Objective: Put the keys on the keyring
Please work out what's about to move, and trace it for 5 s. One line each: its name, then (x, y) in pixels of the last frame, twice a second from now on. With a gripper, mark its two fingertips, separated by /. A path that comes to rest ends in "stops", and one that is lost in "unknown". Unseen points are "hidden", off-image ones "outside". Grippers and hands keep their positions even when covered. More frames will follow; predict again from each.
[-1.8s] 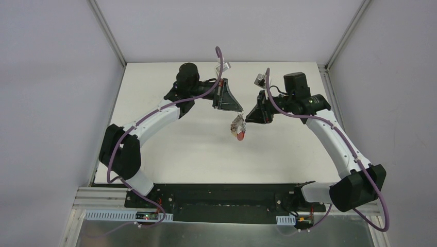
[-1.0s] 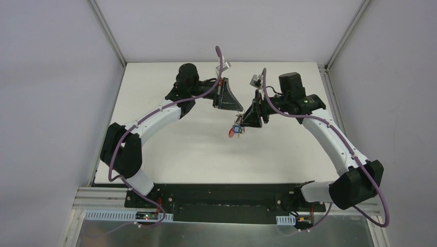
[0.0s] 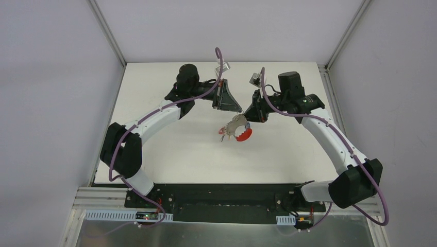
metal keyring holder with red handle and tagged keys: (238, 128) (235, 127) (236, 132) (237, 132) (234, 132) (233, 134) (234, 136) (242, 128) (251, 131) (261, 139) (266, 145)
key with black tag: hidden (244, 119) (244, 121) (242, 122) (241, 123) (242, 123) (244, 122) (247, 118) (262, 124) (277, 138) (285, 150)
robot's left gripper: (242, 109)/(242, 109) (242, 111)/(242, 111) (240, 114)/(240, 114) (240, 114)/(240, 114) (239, 115)/(239, 115) (239, 116)/(239, 116) (238, 119)/(238, 119) (235, 115)/(236, 120) (222, 112)/(226, 117) (213, 112)/(220, 117) (213, 111)/(219, 117)
robot's right gripper: (241, 119)/(241, 118) (245, 118)/(245, 118) (245, 119)/(245, 119) (241, 122)/(242, 122) (242, 121)/(242, 121) (242, 118)/(242, 118) (243, 119)/(243, 119) (245, 115)/(246, 115) (262, 121)/(262, 121) (279, 144)/(280, 143) (284, 150)/(284, 149)

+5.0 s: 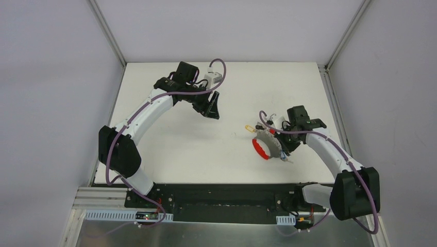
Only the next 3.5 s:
robot's left gripper: (213, 111)/(219, 117) (213, 111)/(219, 117) (208, 108)/(215, 113) (207, 107)/(215, 113) (198, 102)/(208, 107) (179, 92)/(196, 100) (161, 93)/(182, 101) (152, 108)/(174, 115)
robot's right gripper: (284, 150)/(284, 149) (283, 153)/(284, 152) (284, 145)/(285, 145) (290, 147)/(291, 145) (290, 148)/(302, 137) (297, 125)/(314, 115) (297, 94)/(319, 92) (287, 103)/(306, 103)

